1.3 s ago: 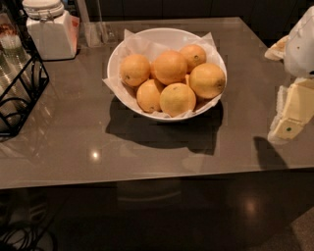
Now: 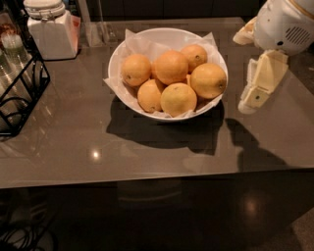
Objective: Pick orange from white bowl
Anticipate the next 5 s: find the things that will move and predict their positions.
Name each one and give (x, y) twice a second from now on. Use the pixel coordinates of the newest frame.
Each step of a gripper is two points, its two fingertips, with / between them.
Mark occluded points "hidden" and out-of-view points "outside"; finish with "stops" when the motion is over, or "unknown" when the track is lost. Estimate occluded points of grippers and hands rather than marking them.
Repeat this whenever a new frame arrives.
robot gripper: (244, 109)/(235, 40) (236, 104)/(232, 37) (226, 97)/(224, 34) (217, 93)/(216, 35) (212, 95)/(212, 41) (208, 98)/(209, 47) (204, 100)/(207, 54) (203, 101)/(207, 59) (202, 101)/(207, 64) (202, 97)/(209, 65) (205, 95)/(213, 62)

